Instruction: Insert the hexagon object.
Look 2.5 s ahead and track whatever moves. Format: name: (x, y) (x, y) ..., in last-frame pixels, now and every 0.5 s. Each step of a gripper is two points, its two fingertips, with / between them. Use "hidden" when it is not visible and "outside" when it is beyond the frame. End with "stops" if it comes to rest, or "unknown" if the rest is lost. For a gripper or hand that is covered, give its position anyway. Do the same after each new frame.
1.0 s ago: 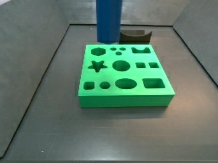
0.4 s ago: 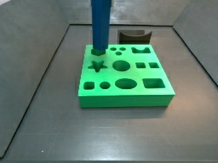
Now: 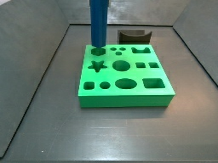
blue hexagonal peg: (99, 19) (99, 26) (99, 28) (100, 31) (101, 35) (103, 40)
gripper: (106, 5)/(92, 5) (105, 12)/(92, 12) (106, 15)/(92, 15) (103, 15)/(89, 15) (106, 22)/(94, 22) (108, 29)/(96, 30)

